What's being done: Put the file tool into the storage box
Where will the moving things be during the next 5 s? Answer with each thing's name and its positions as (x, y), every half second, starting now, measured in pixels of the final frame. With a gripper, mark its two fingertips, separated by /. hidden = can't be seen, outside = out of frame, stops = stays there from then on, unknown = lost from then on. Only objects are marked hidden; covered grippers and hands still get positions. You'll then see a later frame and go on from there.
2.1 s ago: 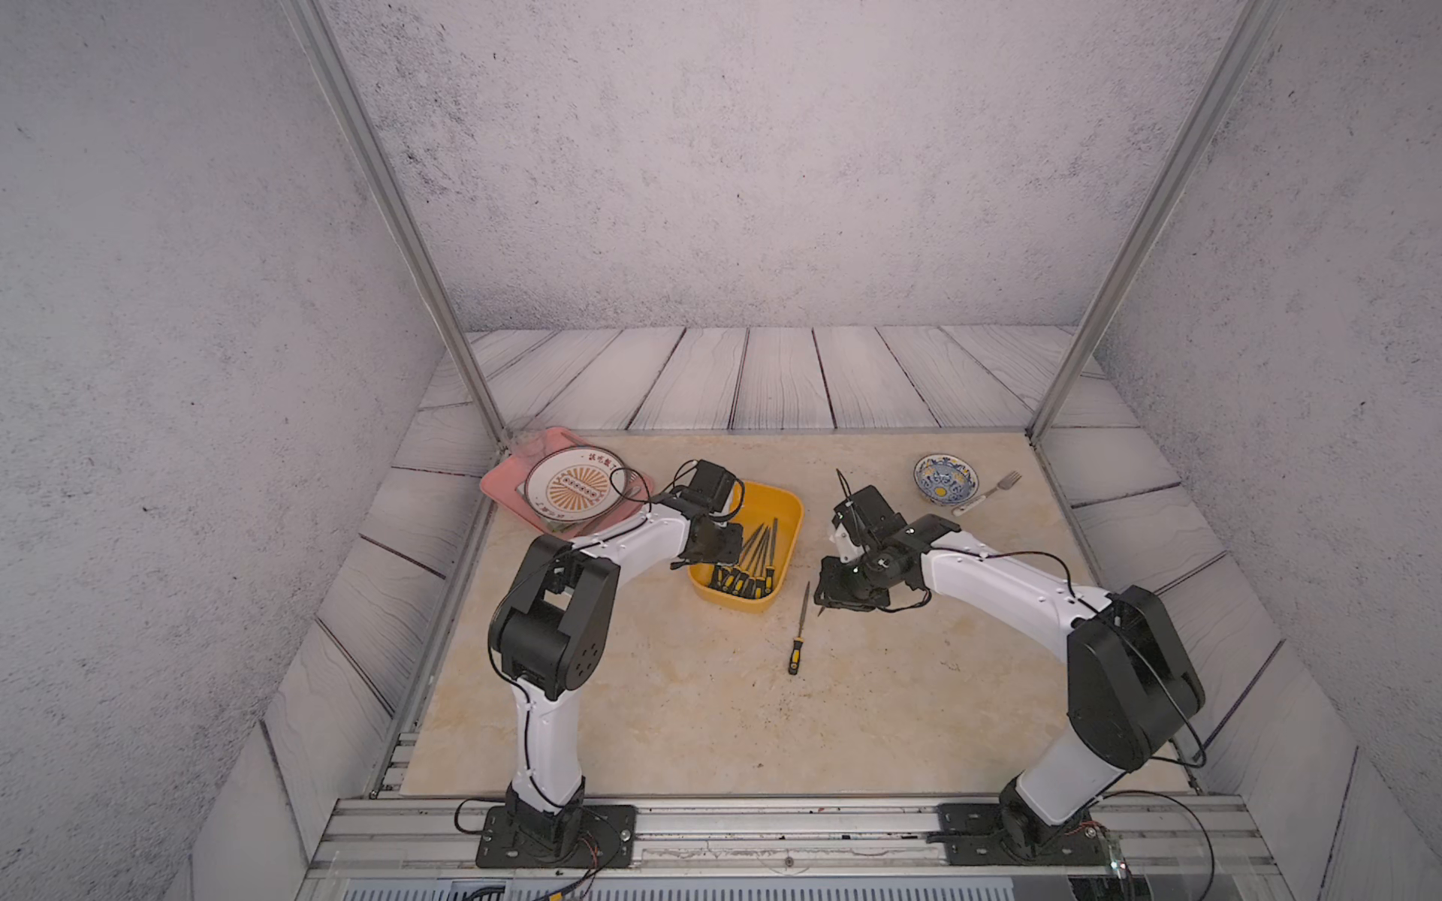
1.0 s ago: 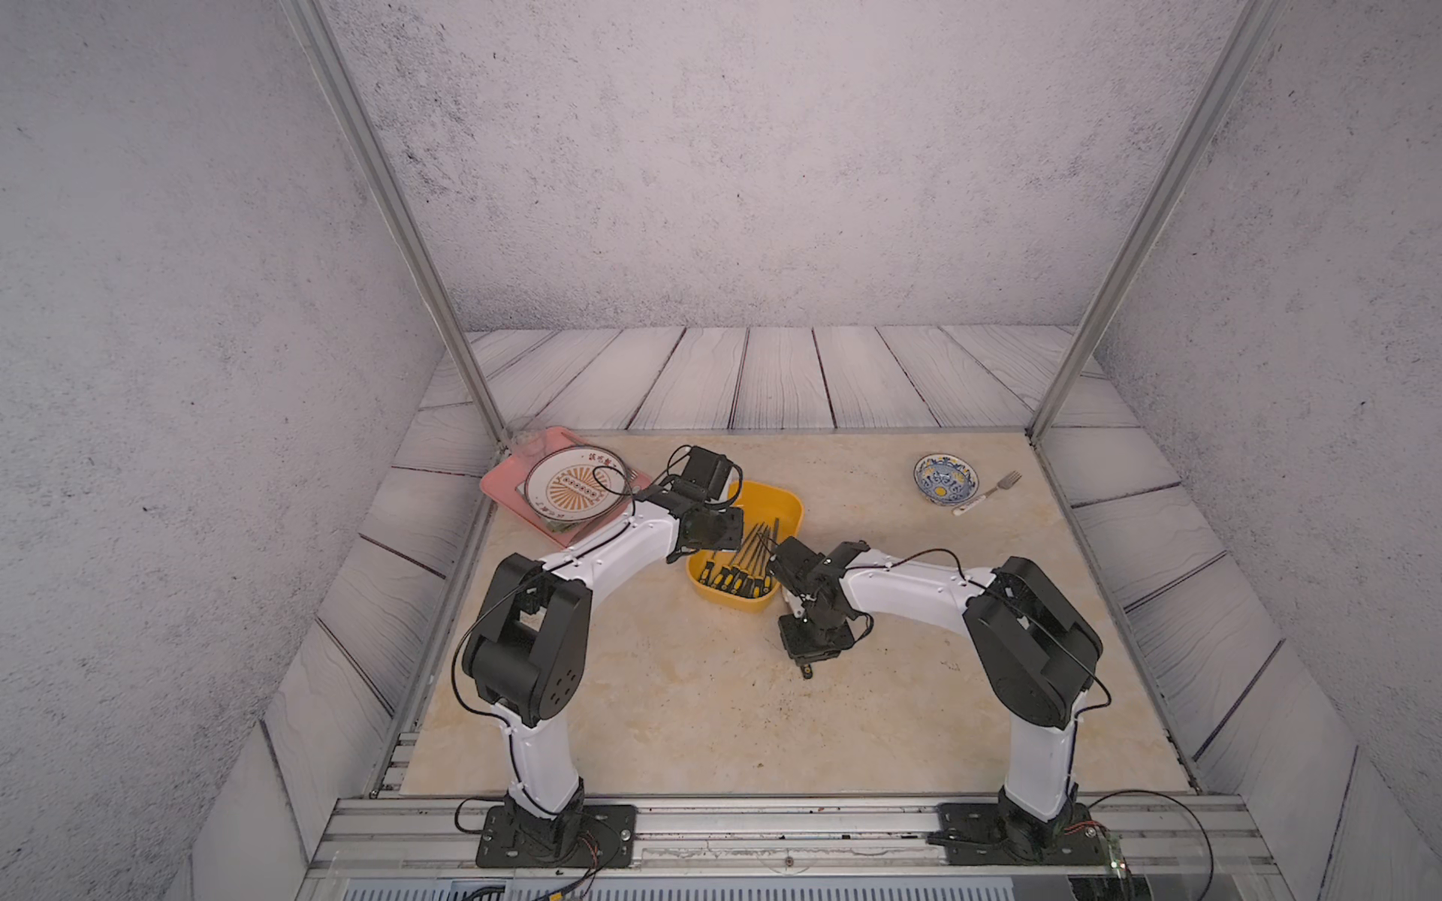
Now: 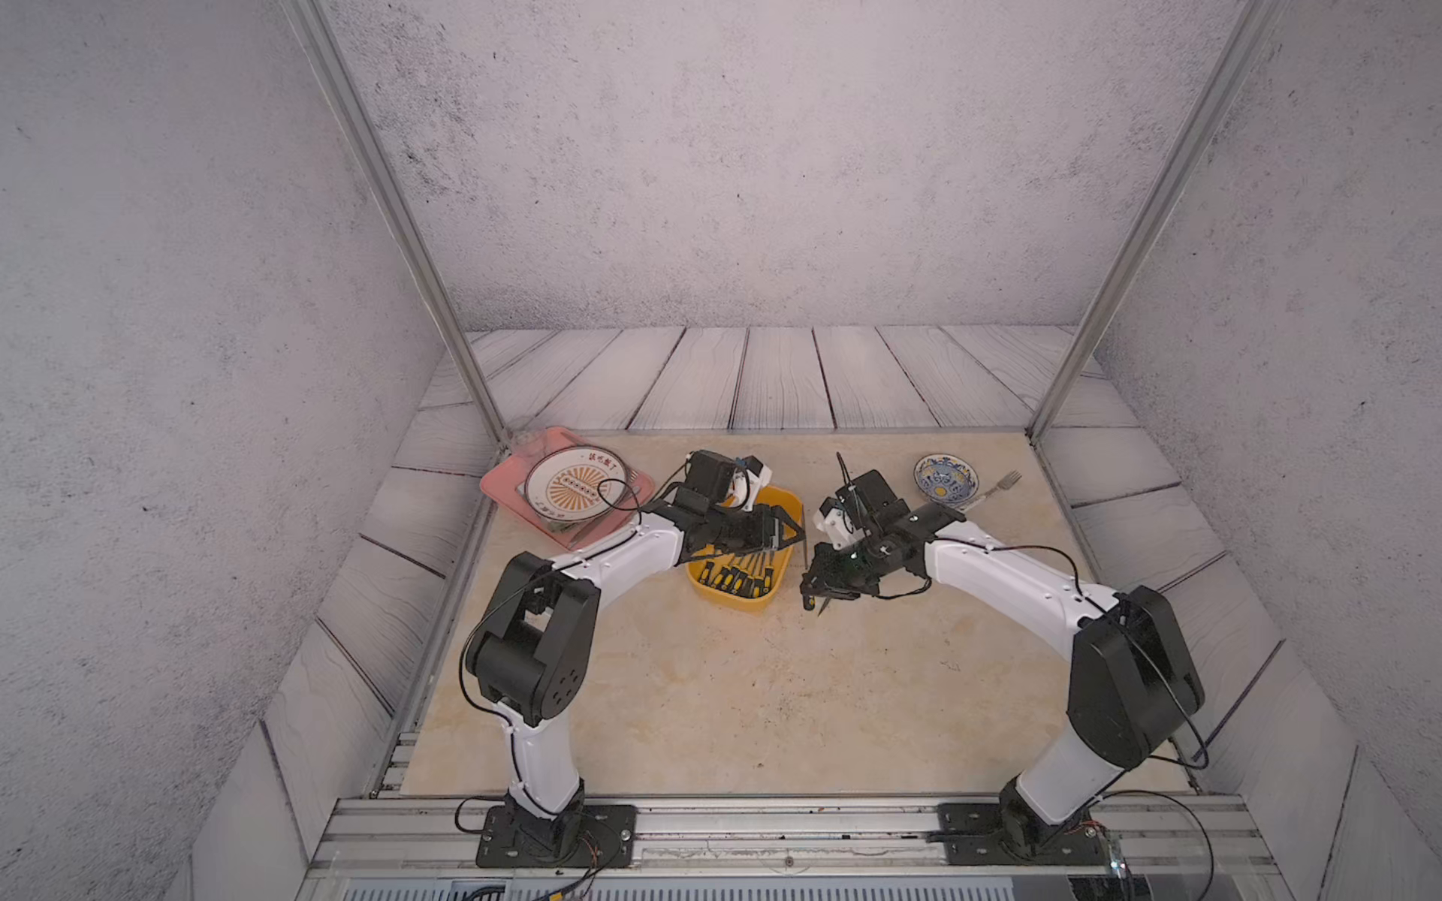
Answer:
file with black-yellow handle: (809, 565) (798, 547) (762, 539) (751, 560) stops
robot's left gripper: (779, 539)/(803, 535) (805, 534)/(805, 534) (760, 532)/(760, 532) (723, 554)/(732, 556) (733, 537)/(743, 540) stops
robot's right gripper: (803, 590)/(810, 591) (789, 571)/(796, 572) (795, 563)/(813, 566) (803, 590)/(826, 594) (847, 584)/(850, 584) (832, 605)/(836, 606) (823, 555)/(829, 557) (848, 519)/(854, 520) (869, 579)/(875, 581) (868, 608)/(879, 611) (849, 599)/(870, 603)

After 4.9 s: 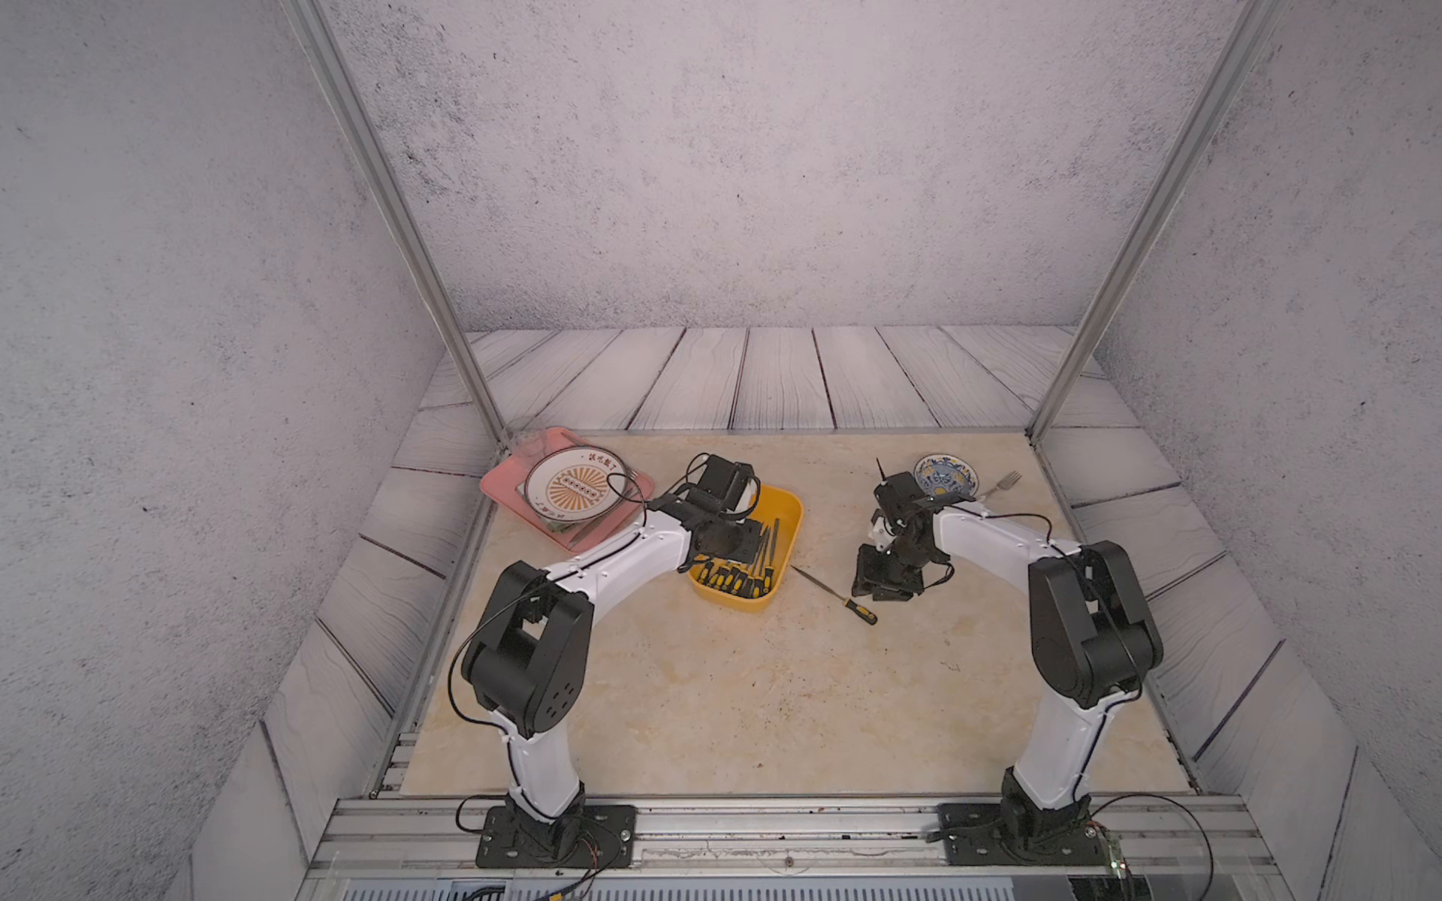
file with black-yellow handle: (836, 595) (829, 601) (838, 599) (818, 568) (804, 541) (789, 539) (755, 554) (735, 556) stops
robot's left gripper: (741, 542)/(752, 544) (741, 542)/(752, 544) (760, 543)/(788, 549) (791, 548)/(817, 553) (794, 545)/(814, 549) (802, 548)/(807, 548) (740, 564)/(755, 569) (686, 517)/(739, 531) (540, 533)/(593, 532) (534, 550)/(588, 544) (540, 572)/(595, 564)
robot's right gripper: (852, 593)/(872, 598) (844, 629)/(863, 628) (843, 633)/(849, 633) (803, 595)/(808, 596) (797, 571)/(803, 573) (797, 565)/(811, 569) (804, 564)/(819, 567) (909, 562)/(929, 565) (981, 576)/(1004, 578) (977, 558)/(1009, 564) (940, 550)/(996, 553)

